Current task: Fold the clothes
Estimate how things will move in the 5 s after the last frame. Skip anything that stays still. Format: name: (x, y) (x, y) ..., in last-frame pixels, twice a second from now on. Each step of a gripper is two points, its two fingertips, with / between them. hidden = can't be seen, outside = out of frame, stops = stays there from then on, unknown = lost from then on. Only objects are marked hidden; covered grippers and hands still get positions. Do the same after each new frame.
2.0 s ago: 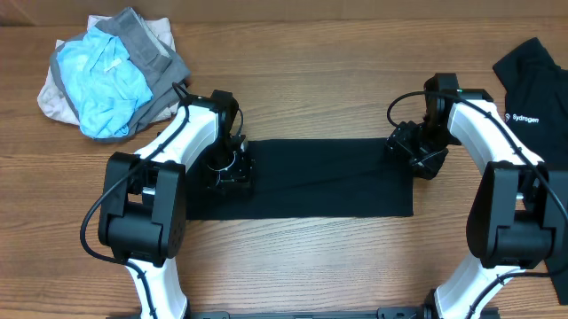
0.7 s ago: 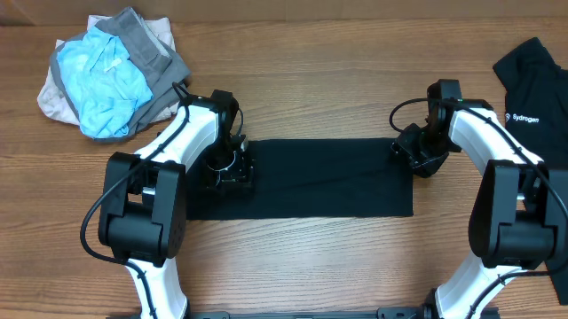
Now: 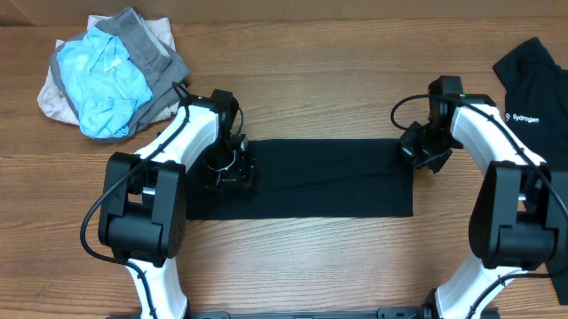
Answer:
black garment folded lengthwise: (297, 179) (296, 180) (296, 181) (296, 181) (296, 181) (296, 181) (297, 181) (302, 181) (310, 181) stops
robot's left gripper: (223, 192)/(251, 190) (221, 191)/(251, 189) (221, 191)/(250, 189) (216, 182)/(242, 180) (239, 168)/(250, 167) (240, 190)/(248, 190) (218, 195)/(229, 194) (201, 198)/(215, 196) (183, 193)/(198, 190) (195, 159)/(212, 155) (242, 161)/(251, 160)
robot's right gripper: (405, 163)/(405, 163) (414, 160)/(414, 160) (412, 175)/(414, 176) (416, 180)/(423, 186) (391, 156)/(395, 158) (376, 169)/(376, 169) (380, 176)/(380, 176) (405, 175)/(405, 175) (425, 178)/(425, 178) stops

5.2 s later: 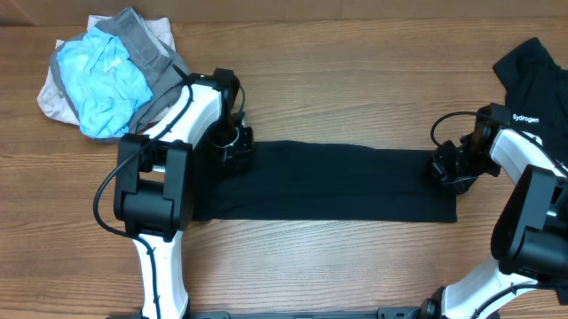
black garment folded lengthwise: (313, 181) (313, 181) (312, 181) (308, 183) (308, 183) (308, 183) (308, 183) (308, 183) (308, 183) (309, 182) (333, 186)
robot's left gripper: (237, 168)/(247, 166) (187, 174)/(200, 169) (156, 181)/(168, 175) (128, 149)/(158, 133) (152, 153)/(193, 133) (159, 162)/(201, 143) (171, 173)/(212, 157) stops
robot's right gripper: (426, 178)/(426, 178) (426, 179)/(426, 179) (418, 179)/(418, 179) (416, 155)/(442, 177) (465, 151)/(488, 186) (447, 164)/(468, 195) (434, 173)/(453, 203) (429, 179)/(441, 201) (427, 185)/(436, 199) (434, 193)/(434, 193) (467, 200)/(467, 200)

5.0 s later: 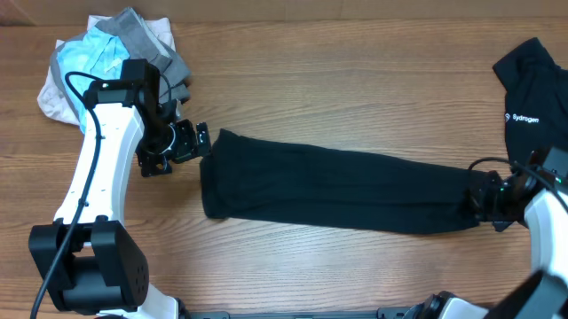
black garment folded lengthwise: (333, 186) (322, 185) (313, 185) stops
robot's left gripper: (172, 172)/(212, 155) (172, 172)/(212, 155) (172, 172)/(212, 155) (172, 171)/(212, 154) (175, 175)/(215, 158) (177, 180)/(217, 164) stops
robot's right gripper: (467, 200)/(467, 200) (444, 196)/(444, 196) (403, 196)/(408, 199) (391, 187)/(397, 191) (381, 179)/(404, 194) (402, 172)/(429, 186) (394, 184)/(417, 194) (394, 192)/(417, 201) (398, 193)/(415, 200) (395, 192)/(408, 197) (393, 192)/(406, 197)

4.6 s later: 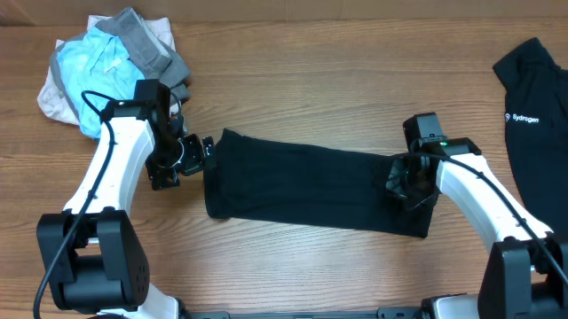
robot's right gripper: (392, 192)/(406, 197) (393, 193)/(407, 198) (403, 199)/(403, 199) (390, 194)/(391, 194) (366, 199)/(372, 201) (371, 181)/(376, 182) (409, 162)/(432, 175) (390, 175)/(417, 186) (387, 186)/(408, 193) (403, 190)/(404, 190) (385, 183)/(385, 183)

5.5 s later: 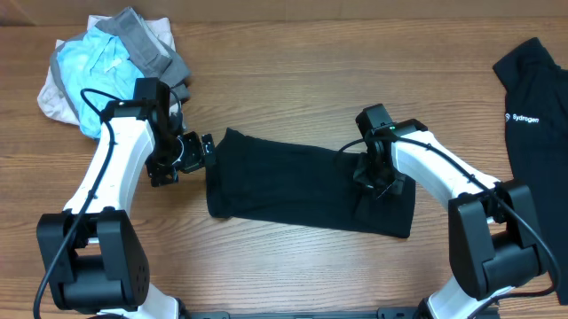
robot's right gripper: (367, 188)/(380, 192) (373, 137)/(403, 151) (396, 157)/(398, 159) (380, 166)/(382, 168) (379, 174)/(379, 175) (392, 168)/(394, 170) (374, 214)/(378, 219) (380, 213)/(383, 218) (420, 169)/(450, 196) (411, 188)/(439, 213) (398, 191)/(419, 213)

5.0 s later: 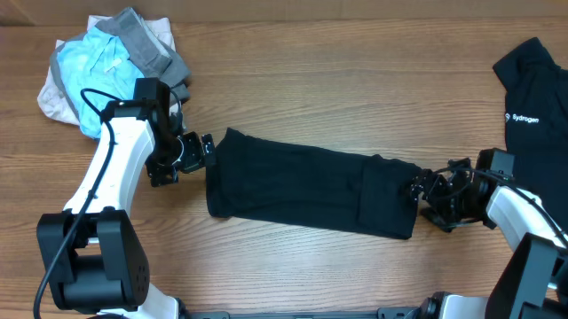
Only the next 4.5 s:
black garment folded lengthwise: (309, 185) (309, 185) (303, 183) (314, 186) (334, 191) (326, 189) (317, 189) (312, 189) stops
robot's right gripper: (398, 191)/(419, 213) (393, 194)/(410, 213) (396, 207)/(396, 208) (422, 210)/(423, 210) (432, 205)/(432, 206) (412, 199)/(412, 199) (380, 197)/(380, 197) (363, 199)/(363, 199) (345, 195)/(354, 199) (330, 182)/(357, 193)

